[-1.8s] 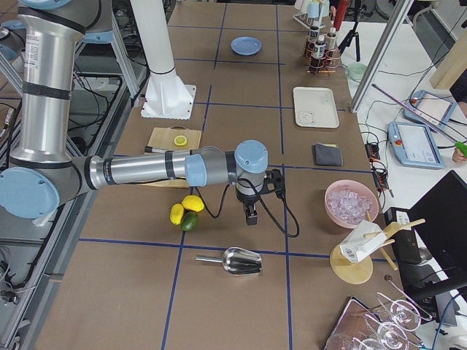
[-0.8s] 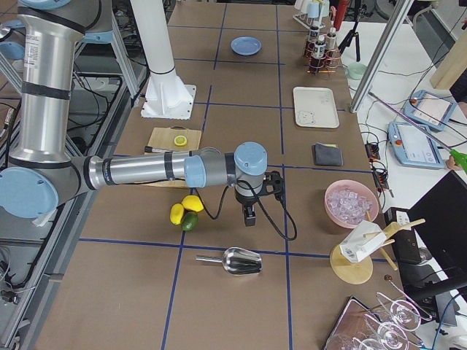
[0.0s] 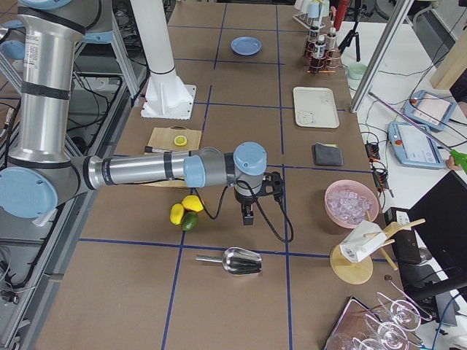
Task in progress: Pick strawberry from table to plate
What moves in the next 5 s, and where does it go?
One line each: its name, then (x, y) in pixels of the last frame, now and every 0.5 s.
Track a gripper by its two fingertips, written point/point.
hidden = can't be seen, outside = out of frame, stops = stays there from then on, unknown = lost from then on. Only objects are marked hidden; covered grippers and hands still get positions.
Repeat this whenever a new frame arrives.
blue plate: (246, 46) (246, 46) (246, 46) (246, 46) (246, 46) (248, 47) (252, 53) (251, 72) (249, 88) (247, 100) (247, 102)
robot's left gripper: outside (260, 11)/(255, 15) (256, 28)/(251, 32) (252, 36)/(248, 40) (250, 41)/(246, 44) (248, 43)/(248, 44) (254, 45)/(254, 45) (253, 62)/(253, 63) (244, 87)/(244, 87) (243, 93)/(243, 93) (242, 94)/(242, 94)
robot's right gripper: (245, 195)/(247, 219) (245, 193)/(248, 216) (244, 190)/(249, 213) (243, 189)/(249, 211) (245, 187)/(248, 209) (245, 185)/(248, 208) (246, 184)/(249, 206) stops

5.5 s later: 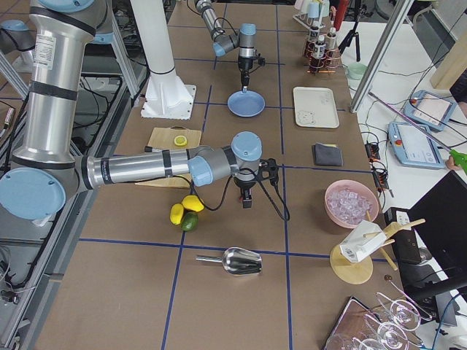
small red strawberry: (242, 198) hidden hidden hidden hidden hidden hidden hidden hidden (246, 103) (246, 103)
robot's left gripper: (242, 93)/(243, 95) (243, 93)/(243, 94) (243, 92)/(244, 94) (243, 92)/(244, 94) (243, 92)/(244, 94) (247, 84)/(248, 85) (256, 60)/(256, 61) (260, 33)/(259, 34) (261, 25)/(259, 27) stops
robot's right gripper: (243, 183)/(245, 205) (241, 186)/(242, 205) (243, 186)/(243, 204) (244, 192)/(244, 208) (243, 196)/(243, 206) (245, 178)/(246, 184) (248, 126)/(247, 131) (249, 98)/(248, 102) (246, 101)/(245, 105) stops

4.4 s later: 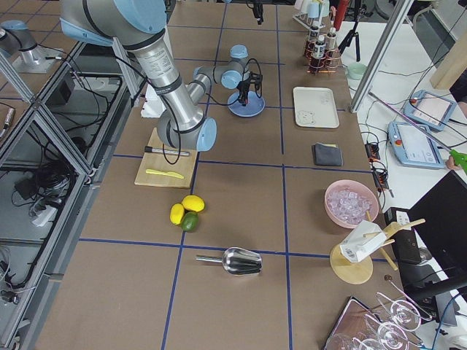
robot's left gripper: (261, 25)/(259, 27) (261, 26)/(259, 28) (261, 26)/(259, 28) (260, 25)/(258, 28) (260, 17)/(257, 20) outside/(263, 3) outside outside outside outside outside
robot's right gripper: (245, 103)/(244, 107) (246, 104)/(244, 108) (248, 100)/(244, 109) (248, 97)/(244, 109) (249, 117)/(247, 131) (253, 153)/(254, 171) (242, 184)/(245, 207) (240, 200)/(244, 222) (236, 199)/(239, 223) stops

